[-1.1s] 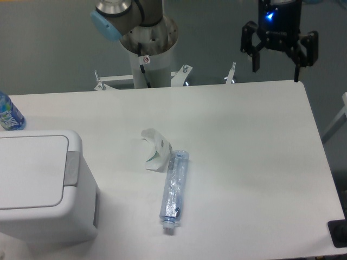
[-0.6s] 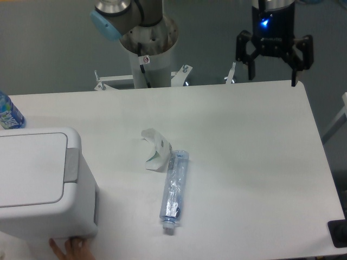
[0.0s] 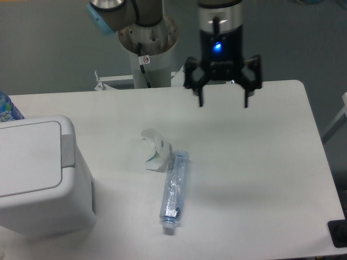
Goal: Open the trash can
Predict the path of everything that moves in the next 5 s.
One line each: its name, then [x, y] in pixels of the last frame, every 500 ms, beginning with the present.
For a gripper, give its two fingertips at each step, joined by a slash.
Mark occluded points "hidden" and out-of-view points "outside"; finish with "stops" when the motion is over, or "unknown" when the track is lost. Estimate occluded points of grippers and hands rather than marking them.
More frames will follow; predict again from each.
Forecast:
gripper: [246, 104]/[205, 104] [198, 134]/[157, 137] [174, 146]/[134, 152] [138, 150]/[96, 152] [115, 156]/[72, 156] [113, 157]/[69, 157] [112, 159]/[69, 159] [112, 160]/[69, 160] stops

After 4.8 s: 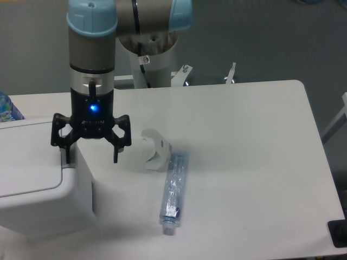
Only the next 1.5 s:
gripper: [114, 161]/[71, 162] [115, 161]/[72, 162] [116, 162]/[73, 163] [130, 161]/[86, 163]

